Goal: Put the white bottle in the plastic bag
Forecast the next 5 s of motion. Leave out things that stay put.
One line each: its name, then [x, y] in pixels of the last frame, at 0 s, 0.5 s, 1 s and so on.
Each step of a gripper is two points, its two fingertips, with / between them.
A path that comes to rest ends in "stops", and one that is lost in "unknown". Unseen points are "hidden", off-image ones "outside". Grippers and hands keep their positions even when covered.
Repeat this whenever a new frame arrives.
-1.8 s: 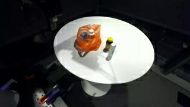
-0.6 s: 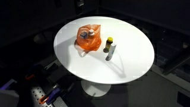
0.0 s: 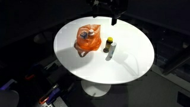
white bottle: [112, 51] [112, 51] [112, 51] [112, 51] [112, 51] [112, 51] [112, 51] [112, 51] [112, 51] [112, 49] [110, 40]
gripper: [113, 26]/[96, 19] [124, 33]/[107, 25] [126, 32]/[109, 25] [127, 38]/[112, 30] [124, 43]/[113, 35] [124, 47]/[114, 40] [123, 47]/[114, 40] [121, 49]/[112, 42] [117, 50]/[112, 46] [115, 47]/[112, 45] [113, 38]/[109, 36]

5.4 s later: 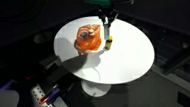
white bottle: [107, 32] [103, 28] [98, 25] [97, 30] [95, 31] [93, 32] [93, 34] [96, 36] [96, 37] stops
gripper: [109, 28]/[105, 26] [101, 21]/[97, 21] [100, 22]/[96, 21] [99, 27]/[95, 27] [97, 28]/[93, 27] [94, 28]/[90, 27] [95, 31]/[91, 30] [98, 32]/[94, 32] [98, 34]/[95, 33] [99, 35]/[95, 34] [101, 35]/[92, 33]

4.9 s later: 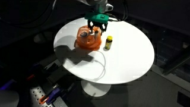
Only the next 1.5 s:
gripper: [101, 35]/[92, 33] [104, 36]/[94, 33] [102, 37]/[92, 33] [96, 35]/[85, 29]

